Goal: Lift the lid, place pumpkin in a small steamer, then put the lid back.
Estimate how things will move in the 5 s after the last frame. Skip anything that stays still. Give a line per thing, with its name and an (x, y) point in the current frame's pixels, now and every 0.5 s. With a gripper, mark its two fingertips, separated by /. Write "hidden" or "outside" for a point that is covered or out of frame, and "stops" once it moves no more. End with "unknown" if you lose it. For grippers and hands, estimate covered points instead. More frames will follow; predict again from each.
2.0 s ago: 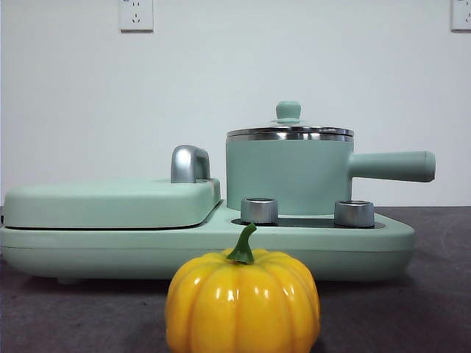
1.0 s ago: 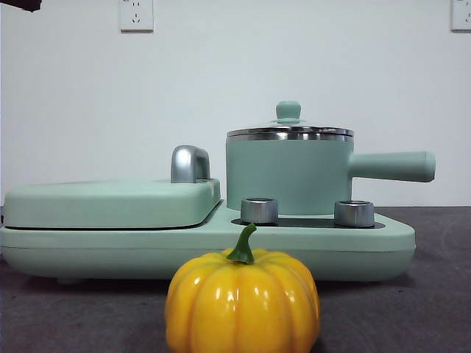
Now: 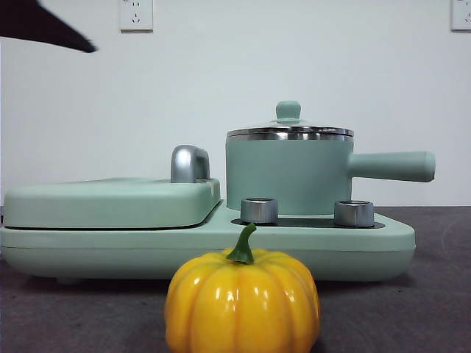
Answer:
glass lid with green knob: (290, 125) (290, 125) (290, 125) (290, 125) (290, 125) (290, 125) (283, 112) (250, 50) (203, 48) (172, 54) (136, 43)
left gripper: (97, 50)/(131, 0) (190, 37)/(233, 1) (250, 70)/(297, 47) (274, 104)/(323, 90) (277, 123)/(321, 113) (281, 121)/(305, 118) (275, 106)/(298, 103) (243, 39)/(266, 32) (197, 34)/(221, 28) (166, 41)/(190, 37) (132, 29)/(155, 25)
right gripper: outside outside outside outside outside outside outside outside outside (370, 46)/(437, 118) (272, 134)/(362, 190)

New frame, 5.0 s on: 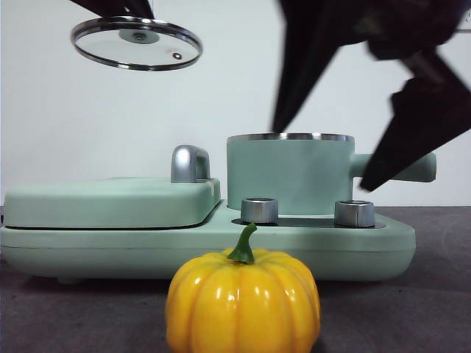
glass lid with green knob: (137, 43) (122, 45) stops
yellow pumpkin: (242, 304) (242, 304) (242, 304) (242, 304) (247, 277) (241, 121) (280, 80) (279, 117) (280, 146) (281, 165) (281, 170)
left gripper: (132, 29)/(156, 25) (118, 32)/(141, 27) stops
right gripper: (277, 132)/(365, 188) (173, 192)/(292, 224) (167, 298)/(295, 285) (179, 347)/(296, 314) (190, 322)/(293, 289) (193, 135)/(287, 135) (244, 85)/(315, 92) (250, 124)/(306, 126) (254, 152)/(307, 151) (256, 171)/(309, 169) (256, 175)/(310, 173)

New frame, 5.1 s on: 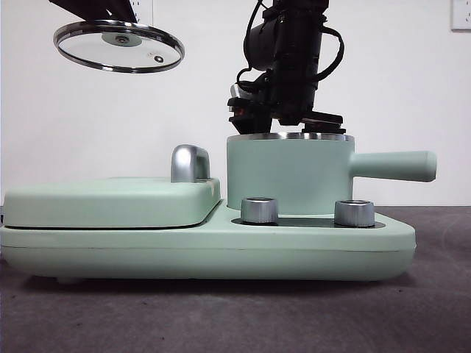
glass lid with green knob: (119, 46) (121, 43) (122, 43) (132, 41) (180, 24) (236, 28) (287, 71) (296, 108) (292, 122) stops
left gripper: (116, 32)/(138, 28) (118, 30)/(141, 26) (118, 30)/(141, 26) (127, 27)/(150, 23) (149, 21)/(173, 16) outside (287, 70)/(310, 65) (287, 102)/(309, 97) (283, 118)/(305, 114) stops
right gripper: (256, 175)/(310, 173) (250, 182)/(307, 178) (256, 127)/(315, 131) (316, 0)/(372, 6) outside outside outside outside outside outside outside

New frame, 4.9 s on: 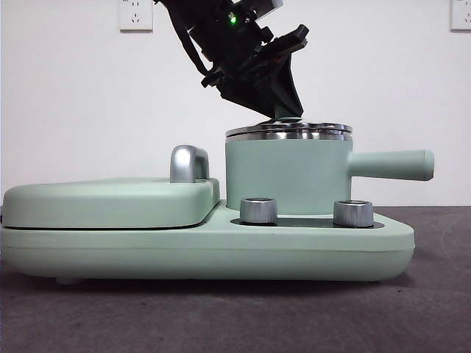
left gripper: (280, 119)/(302, 115) (281, 119)/(303, 116) (227, 44)/(264, 31) outside outside outside outside outside outside outside outside

